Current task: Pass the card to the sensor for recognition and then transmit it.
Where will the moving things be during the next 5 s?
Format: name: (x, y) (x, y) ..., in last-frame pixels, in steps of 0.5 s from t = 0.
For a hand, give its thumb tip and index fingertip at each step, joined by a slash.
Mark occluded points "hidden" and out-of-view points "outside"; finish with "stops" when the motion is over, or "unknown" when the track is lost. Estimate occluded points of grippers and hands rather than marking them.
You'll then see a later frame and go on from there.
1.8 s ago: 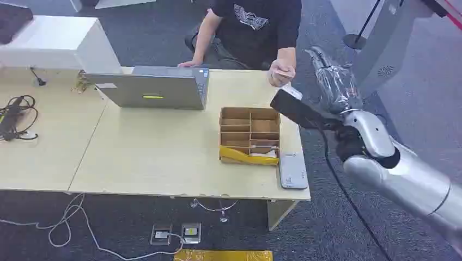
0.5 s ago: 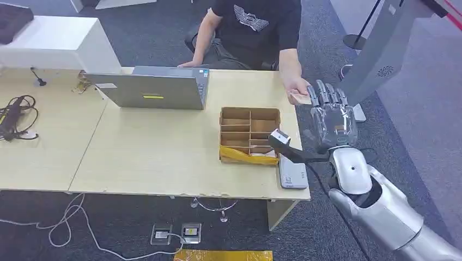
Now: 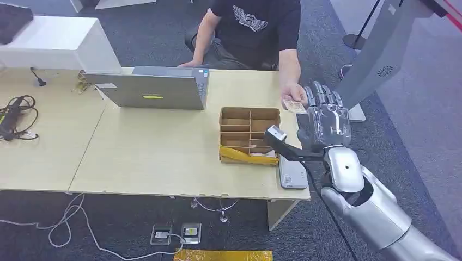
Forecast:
tan card: (295, 107) (301, 127) (305, 123) (322, 132) (316, 144) (303, 156) (297, 163) (300, 162) (308, 157) (330, 123) (333, 104)
five-fingered robot hand: (300, 133)/(307, 87) (303, 140)/(309, 90) (309, 122)/(320, 94) (326, 124)/(337, 100) (318, 136)/(329, 113) (303, 149)/(315, 128) (296, 156)/(307, 138) (299, 156)/(312, 139) (308, 152)/(321, 135) (334, 116)/(347, 97) (337, 95)/(353, 73)
human hand on the right: (298, 101)/(291, 105) (303, 118)/(296, 121) (306, 119)/(299, 122) (295, 108)/(288, 111) (286, 101)/(280, 104) (279, 97)/(273, 98) (274, 94)/(269, 94) (274, 93)/(269, 94) (275, 93)/(269, 94) (289, 90)/(292, 95) (305, 90)/(315, 99)

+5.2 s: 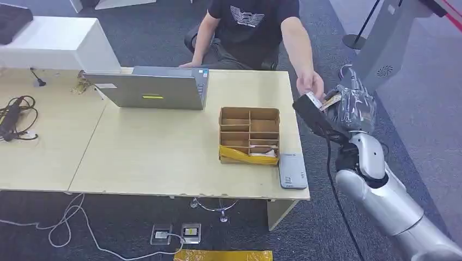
tan card: (330, 102) (301, 80) (264, 77) (242, 86) (241, 87) (244, 88) (243, 86) stops
five-fingered robot hand: (334, 94)/(349, 71) (327, 102)/(333, 80) (315, 125)/(315, 101) (294, 151)/(289, 113) (274, 155)/(269, 116) (268, 157)/(264, 121) (266, 154)/(267, 119) (266, 153)/(268, 119) (266, 153)/(269, 120) (263, 150)/(268, 121) (259, 146)/(267, 123)
human hand on the right: (310, 92)/(320, 100) (291, 76)/(291, 82) (266, 70)/(263, 77) (248, 79)/(244, 84) (245, 80)/(242, 85) (244, 83)/(242, 87) (242, 85)/(242, 91) stops

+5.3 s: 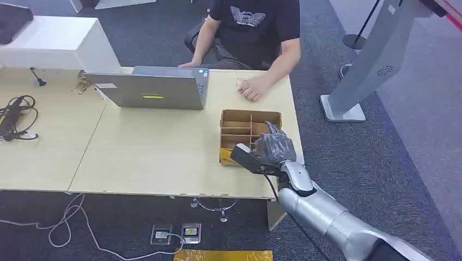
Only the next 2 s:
five-fingered robot hand: (257, 144)/(266, 124) (259, 123)/(267, 101) (258, 102)/(265, 79) stops
human hand on the right: (242, 85)/(238, 91) (242, 84)/(238, 88) (246, 83)/(249, 90) (252, 87)/(261, 96) (255, 92)/(263, 99)

